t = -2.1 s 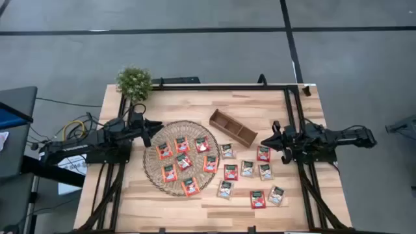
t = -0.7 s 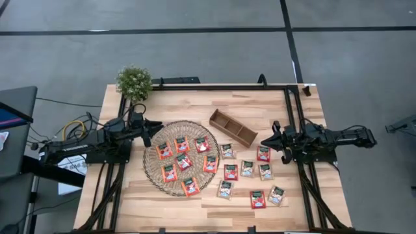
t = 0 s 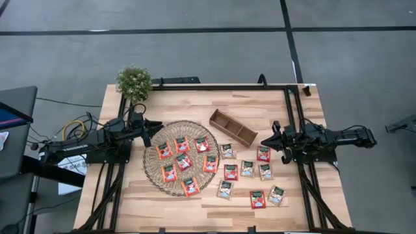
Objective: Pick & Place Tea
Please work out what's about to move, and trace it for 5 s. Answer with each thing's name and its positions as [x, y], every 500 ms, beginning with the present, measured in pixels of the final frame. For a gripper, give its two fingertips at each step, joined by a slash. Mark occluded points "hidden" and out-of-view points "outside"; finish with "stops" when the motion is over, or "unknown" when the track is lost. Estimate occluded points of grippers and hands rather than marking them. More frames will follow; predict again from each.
robot's right gripper: [261, 143]/[261, 143] [261, 141]/[261, 141] [267, 134]/[267, 134] [274, 144]/[274, 144] [277, 148]/[277, 148] [270, 151]/[271, 147] [267, 150]/[270, 145] [263, 151]/[266, 146] [264, 153]/[268, 147] [265, 152]/[267, 150] [268, 149]/[268, 149]

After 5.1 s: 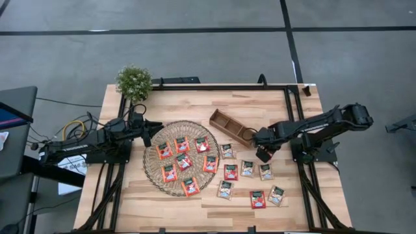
red tea bag: [265, 153] [257, 142] [247, 133] hidden hidden hidden hidden [247, 129] hidden hidden hidden
robot's right gripper: [269, 149]/[269, 149] [260, 137]/[260, 137] [252, 127]/[252, 127] [248, 127]/[248, 127] [252, 128]/[252, 128] [250, 127]/[250, 127] [250, 127]/[250, 127] [251, 127]/[251, 127] [254, 129]/[254, 129] stops

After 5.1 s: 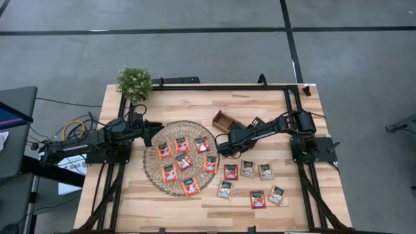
robot's right gripper: [252, 130]/[254, 128] [256, 129]/[258, 127] [252, 125]/[255, 122] [258, 159]/[259, 155] [255, 197]/[255, 193] [257, 200]/[256, 196] [259, 196]/[259, 191] [258, 197]/[258, 193] [257, 195]/[257, 194] [259, 190]/[259, 190] [257, 149]/[257, 149]

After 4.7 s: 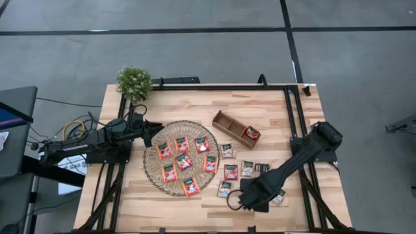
robot's right gripper: [258, 186]/[258, 186] [255, 137]/[255, 137] [254, 129]/[254, 129] [256, 129]/[256, 129] [255, 132]/[255, 132] [254, 133]/[254, 133] [255, 132]/[256, 131] [250, 134]/[252, 130] [248, 146]/[250, 142] [234, 175]/[235, 169] [228, 174]/[231, 164]

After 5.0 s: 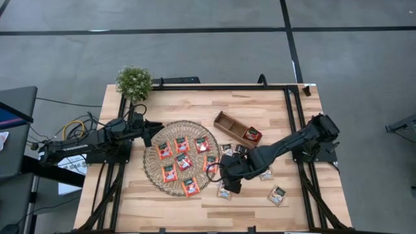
robot's right gripper: [228, 174]/[231, 164] [226, 175]/[229, 165] [233, 173]/[235, 164] [233, 170]/[235, 161] [233, 170]/[236, 162] [235, 167]/[235, 165] [236, 166]/[236, 166] [236, 165]/[236, 165] [237, 167]/[238, 163] [235, 167]/[237, 158] [234, 168]/[236, 159]

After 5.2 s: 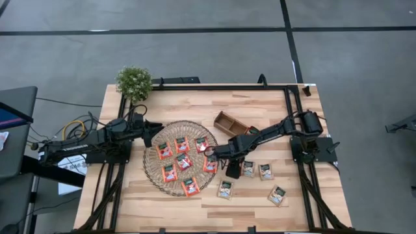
red tea bag: [235, 168] [235, 168] [236, 166] [238, 164] hidden hidden hidden hidden hidden [251, 135] [251, 135]
robot's right gripper: [233, 168]/[236, 160] [234, 165]/[235, 162] [236, 167]/[236, 167] [249, 145]/[249, 145] [254, 137]/[254, 136] [253, 134]/[253, 134] [250, 129]/[250, 129] [251, 133]/[251, 133] [255, 135]/[255, 135] [254, 133]/[254, 133] [253, 130]/[253, 130]

